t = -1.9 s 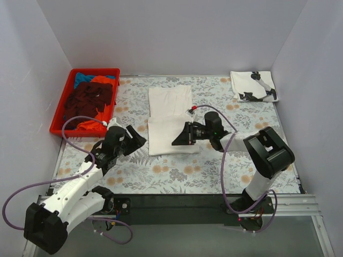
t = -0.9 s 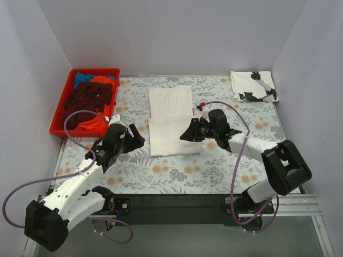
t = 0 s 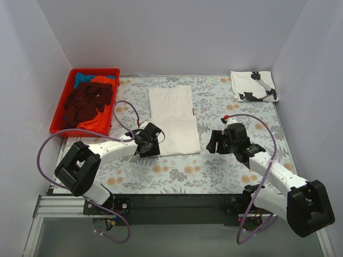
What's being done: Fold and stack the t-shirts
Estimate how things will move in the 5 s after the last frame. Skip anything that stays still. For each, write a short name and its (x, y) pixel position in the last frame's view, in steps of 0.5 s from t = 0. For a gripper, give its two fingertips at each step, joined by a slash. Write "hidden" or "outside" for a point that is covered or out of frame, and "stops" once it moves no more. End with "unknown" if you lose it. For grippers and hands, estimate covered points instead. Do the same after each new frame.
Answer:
white t-shirt with red Coca-Cola print: (173, 120) (173, 120) (172, 121) (172, 121) (171, 122) (171, 123) (171, 127) (172, 147) (181, 161) (181, 148) (182, 151)
robot's left gripper: (152, 155)/(157, 150) (155, 153)/(156, 152) (156, 154)/(156, 154) (156, 154)/(156, 154) (156, 155)/(156, 155) (156, 157)/(156, 157) (156, 158)/(156, 158) (158, 188)/(158, 188) (161, 183)/(161, 183) (158, 156)/(158, 156) (161, 171)/(161, 171)
robot's right gripper: (207, 146)/(218, 146) (203, 147)/(213, 146) (195, 154)/(203, 153) (193, 150)/(200, 149) (193, 150)/(200, 149) (194, 153)/(202, 152) (196, 154)/(197, 154) (203, 187)/(203, 187) (208, 178)/(208, 178) (206, 156)/(207, 156) (211, 170)/(211, 170)

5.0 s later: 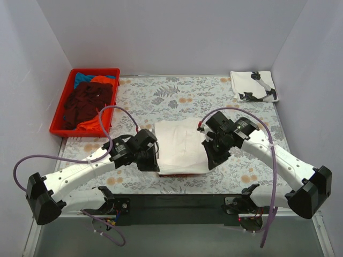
white t-shirt with red Coca-Cola print: (182, 148) (189, 178) (187, 166) (190, 158) (192, 155) (192, 153) (192, 151) stops
robot's left gripper: (160, 168)/(160, 168) (167, 208)/(167, 208) (163, 165)/(163, 165) (166, 149)/(167, 149) (171, 140)/(171, 140) (171, 137)/(171, 137) (169, 135)/(170, 134) (162, 130)/(168, 124) (176, 131)/(176, 130) (172, 127)/(173, 126) (177, 126)/(179, 122)
robot's right gripper: (210, 167)/(210, 167) (213, 198)/(214, 197) (208, 163)/(208, 162) (214, 150)/(214, 150) (216, 142)/(216, 142) (215, 141)/(215, 141) (213, 138)/(217, 138) (211, 127)/(217, 127) (199, 132)/(203, 133) (207, 130)/(210, 132) (202, 133)/(204, 134)

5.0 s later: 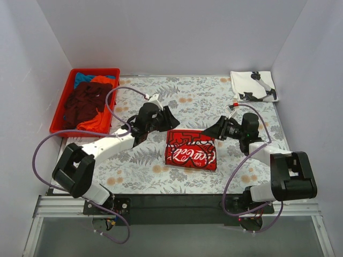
white t-shirt with red Coca-Cola print: (191, 149) (192, 149) (192, 149) (190, 150) (188, 150) (186, 151) stops
robot's left gripper: (176, 124)/(179, 120) (171, 147)/(172, 146) (180, 149)/(183, 145) (179, 158)/(180, 156) (169, 156)/(171, 152) (166, 159)/(166, 158) (165, 159)/(165, 158) (165, 159)/(166, 158) (163, 156)/(166, 147) (153, 138)/(160, 128) (149, 126)/(159, 118)
robot's right gripper: (202, 132)/(204, 133) (210, 148)/(212, 150) (206, 149)/(207, 150) (205, 166)/(206, 169) (198, 156)/(199, 156) (179, 158)/(182, 159) (186, 148)/(188, 149) (201, 140)/(203, 142) (203, 138)/(205, 139) (203, 152)/(206, 154) (212, 145)/(220, 147)

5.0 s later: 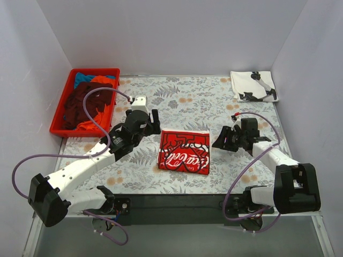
white t-shirt with red Coca-Cola print: (184, 152) (184, 152) (184, 152) (184, 150) (172, 143) (169, 140) (169, 140) (170, 141) (170, 142) stops
robot's left gripper: (149, 126)/(159, 118) (144, 127)/(154, 120) (143, 125)/(153, 118) (148, 128)/(159, 122) (159, 140)/(171, 137) (188, 156)/(199, 157) (195, 158)/(202, 160) (196, 156)/(198, 156) (195, 156)/(195, 156) stops
robot's right gripper: (212, 145)/(220, 147) (207, 153)/(215, 155) (203, 156)/(209, 158) (205, 153)/(206, 153) (191, 138)/(194, 139) (219, 135)/(232, 140) (223, 146)/(235, 152) (222, 147)/(233, 152) (214, 147)/(222, 153) (199, 143)/(205, 151) (189, 142)/(192, 147)

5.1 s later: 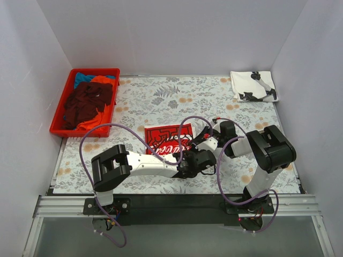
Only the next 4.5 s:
white t-shirt with red Coca-Cola print: (170, 144) (170, 145) (187, 125) (216, 99) (242, 83) (244, 81) (251, 81) (253, 84) (255, 85) (256, 85)
robot's left gripper: (194, 155)/(194, 155) (193, 155)/(197, 155) (155, 126)/(167, 121) (126, 131)/(138, 119) (127, 136)/(139, 125) (128, 140)/(140, 129) (128, 141)/(140, 131) (128, 142)/(140, 132) (129, 136)/(141, 125) (125, 129)/(135, 114)
robot's right gripper: (189, 143)/(192, 147) (191, 146)/(191, 146) (204, 115)/(204, 115) (235, 89)/(235, 89) (259, 75)/(259, 75) (266, 74)/(266, 74) (273, 78)/(274, 78) (272, 80)/(281, 82) (266, 73)/(283, 80) (258, 100)/(278, 105)

